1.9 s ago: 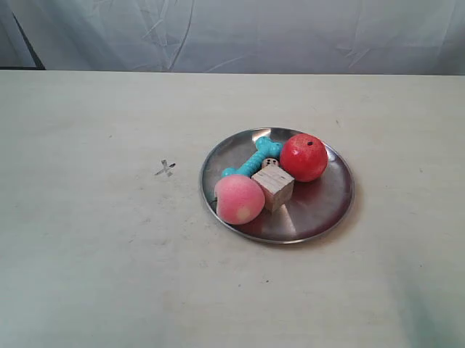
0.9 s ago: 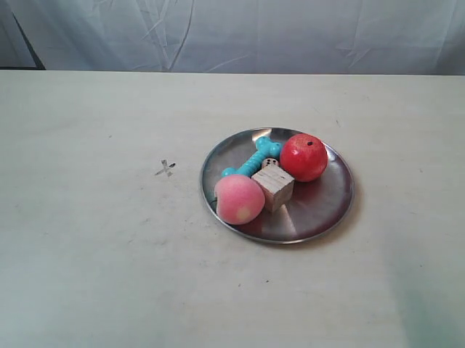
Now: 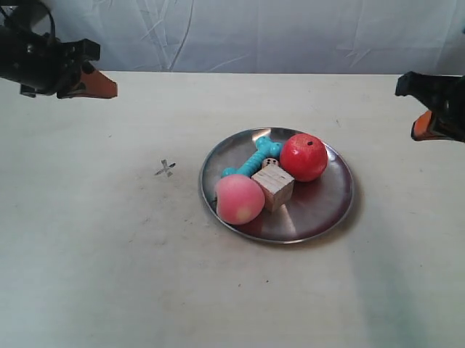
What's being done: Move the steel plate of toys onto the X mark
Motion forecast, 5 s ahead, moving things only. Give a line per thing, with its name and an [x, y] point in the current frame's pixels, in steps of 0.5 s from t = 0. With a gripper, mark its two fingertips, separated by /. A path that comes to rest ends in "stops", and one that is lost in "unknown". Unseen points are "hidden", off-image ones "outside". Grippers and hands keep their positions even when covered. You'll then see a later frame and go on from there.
round steel plate of toys: [277, 186] [277, 186] [277, 186] [277, 186] [277, 186] [277, 186] [277, 186] [277, 186] [276, 185] [272, 182] [269, 179]
robot's left gripper: [118, 95]/[118, 95] [184, 123]/[188, 121] [187, 136]/[203, 130] [203, 152]/[219, 149] [207, 158]/[224, 157] [207, 160]/[225, 159] [207, 160]/[224, 160] [207, 160]/[224, 160] [212, 164]/[228, 165] [212, 161]/[215, 161] [209, 159]/[212, 159]
robot's right gripper: [420, 147]/[420, 147] [341, 181]/[371, 192] [329, 190]/[358, 203] [325, 198]/[354, 213] [328, 205]/[358, 219] [332, 223]/[363, 238] [329, 218]/[358, 236] [320, 210]/[346, 230] [311, 210]/[336, 226] [320, 212]/[327, 216] [317, 214]/[324, 218]

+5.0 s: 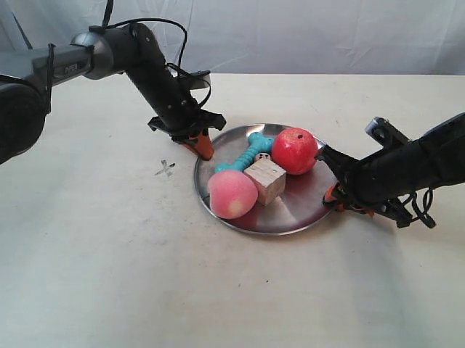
round steel plate of toys: [269, 179] [255, 171] [240, 163] [222, 158] [198, 158] [180, 161] [173, 171] [174, 175] [175, 178] stops
robot's left gripper: [209, 159]/[212, 159] [193, 148]/[196, 149] [179, 133]/[183, 134] [162, 135]/[167, 137] [143, 128]/[147, 131] [114, 131]/[119, 133] [107, 150]/[112, 152] [109, 154]/[114, 157] [106, 157]/[126, 163] [89, 149]/[114, 156] [71, 31]/[72, 31]
robot's right gripper: [317, 214]/[324, 218] [299, 223]/[303, 227] [291, 210]/[293, 212] [285, 201]/[287, 203] [265, 197]/[267, 198] [238, 200]/[240, 201] [236, 203]/[238, 204] [239, 205]/[241, 206] [228, 199]/[248, 209] [247, 196]/[267, 205] [329, 114]/[329, 114]

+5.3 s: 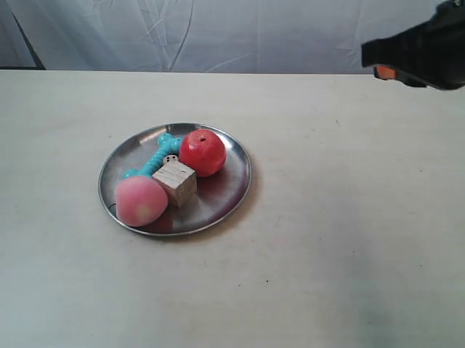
robot's left gripper: outside [10, 98]/[10, 98] [11, 116]/[11, 116] [11, 116]/[11, 116] [11, 115]/[11, 115] [11, 113]/[11, 113] [11, 113]/[11, 113] outside outside outside outside
robot's right gripper: [385, 84]/[386, 84] [423, 154]/[423, 154] [420, 159]/[420, 159] outside outside outside outside stops

